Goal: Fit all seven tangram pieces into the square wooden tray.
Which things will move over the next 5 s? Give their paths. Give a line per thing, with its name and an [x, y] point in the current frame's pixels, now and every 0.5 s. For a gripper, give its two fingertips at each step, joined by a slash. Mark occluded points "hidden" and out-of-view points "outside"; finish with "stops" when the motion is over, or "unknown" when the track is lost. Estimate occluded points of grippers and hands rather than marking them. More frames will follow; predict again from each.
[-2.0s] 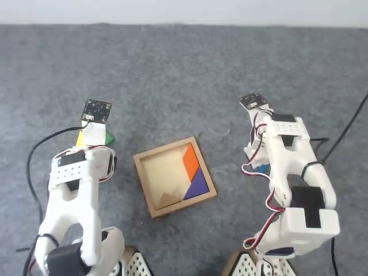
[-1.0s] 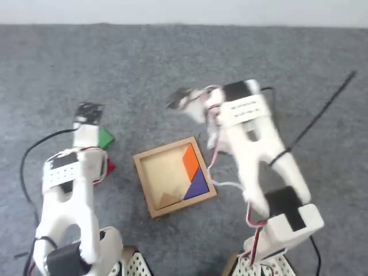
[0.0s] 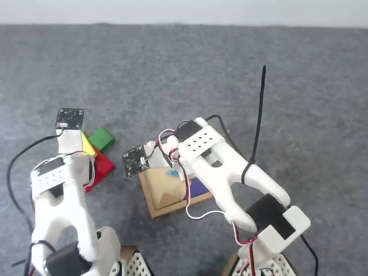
right gripper: [181, 177]/[182, 165] [182, 178]/[183, 167] [175, 179]/[179, 168] [172, 180]/[176, 169] [168, 177]/[170, 167] [164, 177]/[167, 166] [166, 182]/[171, 171] [167, 180]/[170, 169] [167, 177]/[170, 166] [162, 173]/[170, 164] [162, 170]/[169, 161]

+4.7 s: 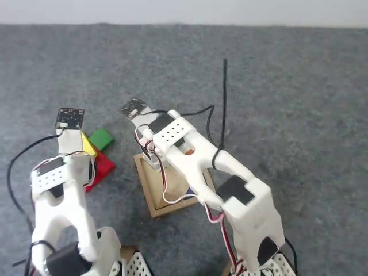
blue triangle: hidden hidden hidden [157, 166] [157, 165] [156, 167] [160, 170] [164, 172] stops
left gripper: [72, 175]/[83, 175] [72, 175]/[83, 175] [72, 175]/[83, 175] [71, 175]/[82, 175] [66, 175]/[76, 174] [62, 174]/[72, 172] stops
right gripper: [160, 171]/[170, 163] [162, 170]/[169, 160] [164, 170]/[168, 159] [161, 169]/[165, 159] [149, 159]/[158, 154] [145, 166]/[154, 162] [149, 171]/[156, 165] [152, 172]/[157, 165] [153, 166]/[158, 160] [153, 167]/[161, 163] [156, 165]/[163, 163]

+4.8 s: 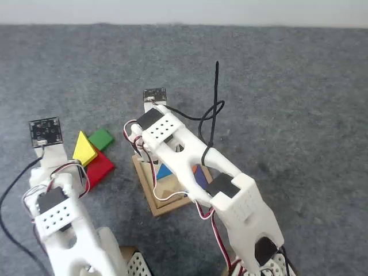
right gripper: [154, 164]/[162, 162] [159, 168]/[166, 165] [165, 172]/[171, 168] [169, 172]/[175, 168] [163, 165]/[168, 160] [153, 165]/[158, 160] [147, 166]/[153, 162] [154, 182]/[158, 177] [165, 177]/[168, 171] [162, 174]/[166, 168] [169, 175]/[173, 169]

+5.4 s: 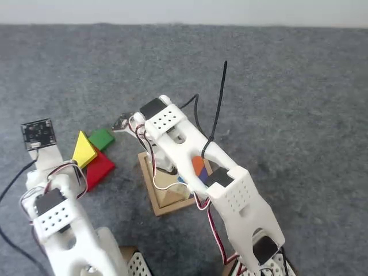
right gripper: [174, 174]/[178, 168] [165, 191]/[168, 185] [180, 195]/[184, 189] [175, 198]/[178, 192] [170, 201]/[173, 195] [174, 204]/[177, 198] [184, 191]/[187, 186] [173, 202]/[175, 196] [181, 199]/[184, 193] [184, 194]/[187, 188] [184, 190]/[188, 184]

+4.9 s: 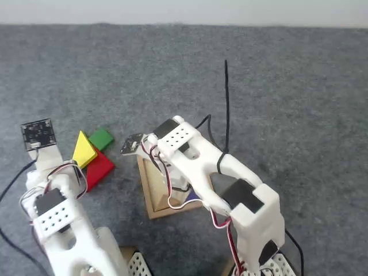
green square: [101, 140] [101, 140] [101, 140] [102, 140] [103, 142] [105, 144] [106, 145] [107, 146] [108, 150] stops
red triangle: [98, 168] [98, 168] [98, 168] [98, 169] [98, 170] [99, 172] [99, 173] [99, 173] [99, 174] stops
yellow triangle: [83, 152] [83, 152] [83, 152] [82, 153] [78, 158] [73, 163] [70, 166] stops
left gripper: [60, 174]/[70, 172] [60, 174]/[70, 172] [67, 164]/[81, 161] [73, 156]/[91, 152] [80, 154]/[101, 147] [87, 153]/[110, 142] [92, 151]/[117, 138] [92, 151]/[116, 139] [95, 155]/[120, 144] [97, 155]/[121, 145] [99, 157]/[118, 149]
right gripper: [186, 190]/[190, 184] [175, 191]/[179, 185] [193, 178]/[198, 172] [207, 167]/[212, 162] stops

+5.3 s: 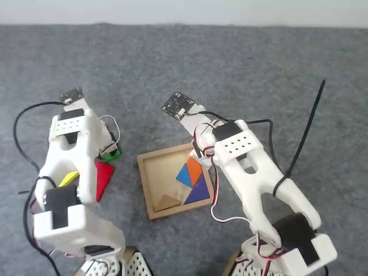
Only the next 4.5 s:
left gripper: [99, 159]/[116, 151] [97, 158]/[124, 144] [96, 157]/[122, 145] [97, 156]/[122, 145] [96, 155]/[122, 143] [97, 154]/[122, 144] [99, 155]/[122, 146] [97, 154]/[119, 146] [92, 152]/[112, 142] [93, 153]/[114, 144]

